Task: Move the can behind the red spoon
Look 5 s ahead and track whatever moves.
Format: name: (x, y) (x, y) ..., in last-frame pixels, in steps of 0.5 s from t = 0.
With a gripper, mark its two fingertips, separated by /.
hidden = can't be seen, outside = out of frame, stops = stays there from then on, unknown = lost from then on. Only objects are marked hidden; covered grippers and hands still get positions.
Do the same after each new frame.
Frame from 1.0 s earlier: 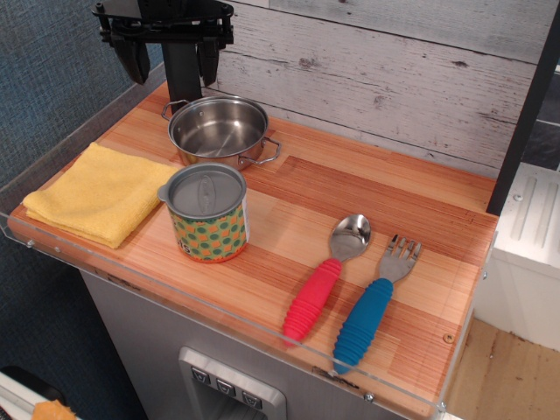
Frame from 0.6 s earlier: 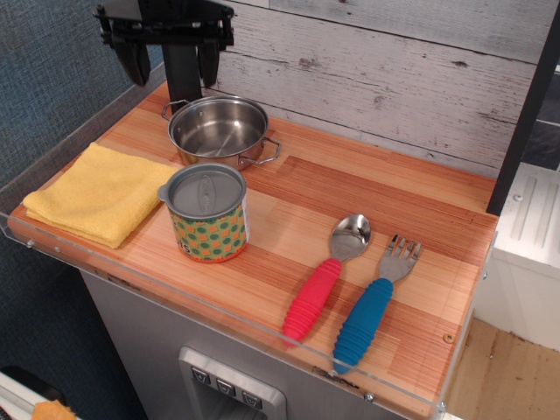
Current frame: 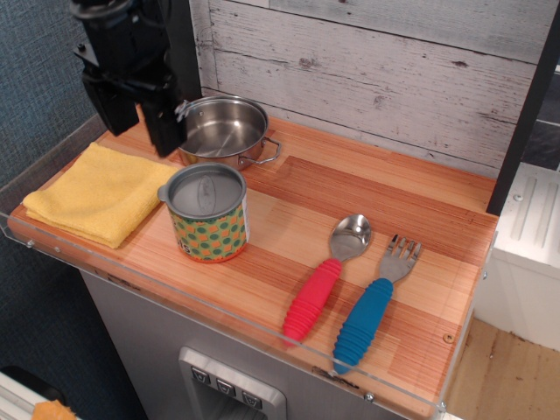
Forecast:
green and orange dotted can: (208, 213) (208, 213) (208, 213) (214, 209) (223, 203) (249, 191) (273, 183) (295, 178) (320, 173) (346, 168) (372, 162)
black robot gripper: (120, 134)/(168, 155) (126, 174)/(157, 215) (119, 192)/(144, 238) (142, 189)/(167, 233) (161, 183)/(185, 226) (190, 174)/(215, 215) (216, 165)/(240, 205) (239, 159)/(264, 198) (264, 153)/(291, 190) (291, 148)/(317, 185) (318, 144)/(343, 180)

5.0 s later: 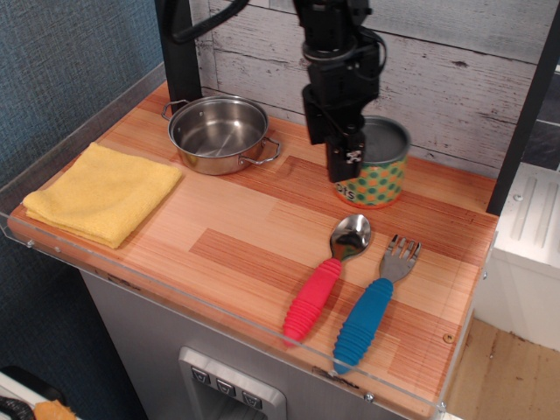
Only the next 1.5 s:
black robot gripper: (318, 144)/(343, 180) (270, 137)/(304, 167) (222, 130)/(266, 154) (174, 123)/(227, 141)

